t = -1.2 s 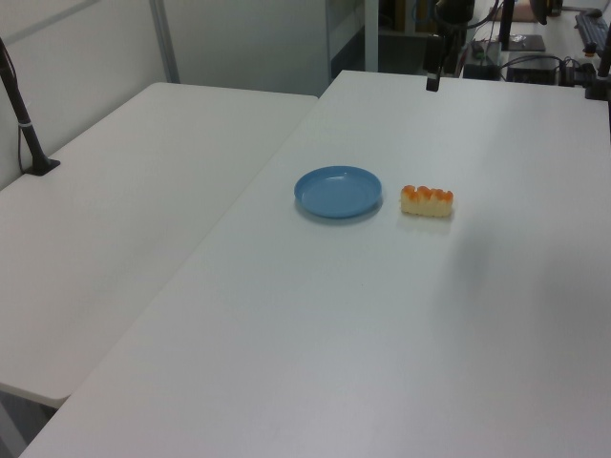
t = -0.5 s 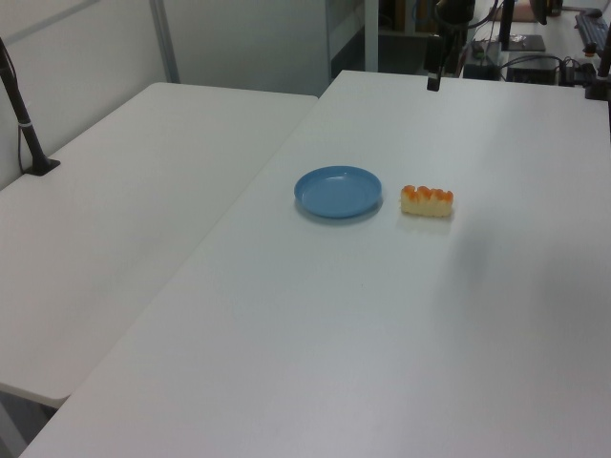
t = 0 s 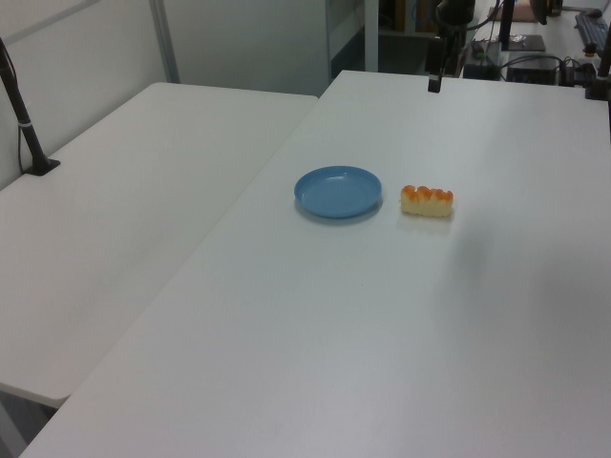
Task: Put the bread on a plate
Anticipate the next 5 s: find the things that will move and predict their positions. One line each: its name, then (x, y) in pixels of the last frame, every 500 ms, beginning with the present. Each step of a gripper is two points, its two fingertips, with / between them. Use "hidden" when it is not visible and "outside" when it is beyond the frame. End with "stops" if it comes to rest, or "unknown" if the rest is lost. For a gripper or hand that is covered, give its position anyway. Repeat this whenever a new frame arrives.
orange-topped bread: (427, 201) (427, 201) (427, 201) (427, 201) (427, 201) (426, 201) (414, 183) (395, 160) (369, 163) (350, 175) (343, 182)
gripper: (450, 74)/(435, 91) (448, 108)/(435, 127) (439, 159)/(428, 179) (439, 183)/(430, 205) (434, 192)/(425, 216) (432, 202)/(427, 216) (426, 196)/(422, 207) (401, 156)/(397, 167) (373, 166)/(368, 177) (355, 175)/(348, 187) (351, 180)/(343, 194)

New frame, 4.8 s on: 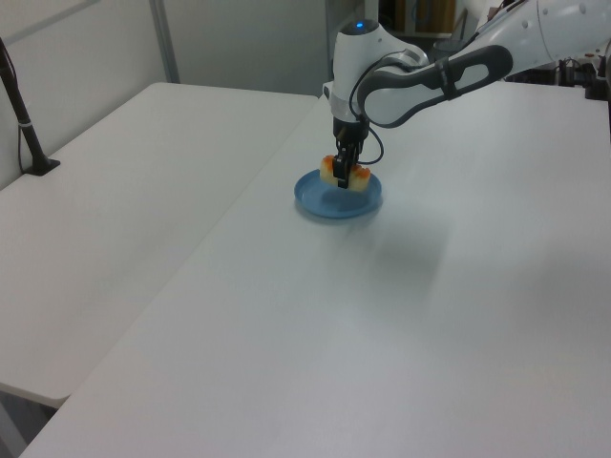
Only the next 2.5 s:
orange-topped bread: (346, 174) (341, 189) stops
gripper: (352, 175)/(344, 187) (353, 178)/(339, 198) (356, 160)/(339, 181) (392, 100)/(374, 120) (447, 61)/(429, 80) (466, 72)/(450, 92)

